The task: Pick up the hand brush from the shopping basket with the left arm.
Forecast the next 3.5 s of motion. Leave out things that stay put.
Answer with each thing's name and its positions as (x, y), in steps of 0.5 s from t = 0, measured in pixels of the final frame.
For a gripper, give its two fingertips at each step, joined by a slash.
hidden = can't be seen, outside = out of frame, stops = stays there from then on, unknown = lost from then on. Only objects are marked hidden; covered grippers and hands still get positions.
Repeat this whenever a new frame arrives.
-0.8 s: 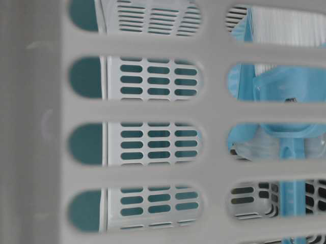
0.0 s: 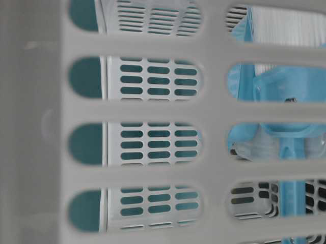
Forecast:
left gripper: outside outside outside (288, 196)/(255, 180) (314, 198)/(280, 190) (312, 201)/(280, 192) outside outside

